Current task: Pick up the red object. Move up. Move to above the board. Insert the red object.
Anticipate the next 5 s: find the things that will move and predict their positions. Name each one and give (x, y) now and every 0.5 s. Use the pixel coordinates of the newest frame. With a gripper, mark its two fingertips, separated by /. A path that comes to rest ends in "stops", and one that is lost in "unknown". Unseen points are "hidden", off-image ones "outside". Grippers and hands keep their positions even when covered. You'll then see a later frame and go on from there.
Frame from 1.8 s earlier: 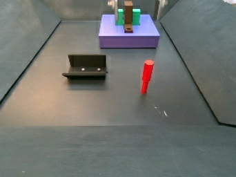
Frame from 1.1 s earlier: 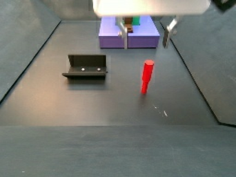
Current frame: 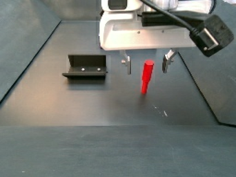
red peg: (147, 76) (147, 76) (146, 76) (146, 74) (145, 72) (145, 71) (151, 42) (158, 9) hidden hidden hidden
gripper: (129, 72)/(162, 71) (129, 75)/(161, 74) (135, 73)/(155, 73) (138, 73)/(152, 73) (136, 70)/(150, 70) (136, 68)/(151, 68) (138, 52)/(154, 52) outside outside outside outside

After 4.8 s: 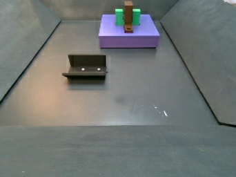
red peg: hidden hidden hidden hidden hidden (128, 5) (128, 10) (129, 12) (129, 14) (128, 16) (128, 19)
gripper: outside outside outside outside outside outside (121, 5)/(131, 5) (123, 8)/(133, 7) (123, 10)/(133, 9) (122, 12)/(132, 12) (122, 16)/(132, 15)

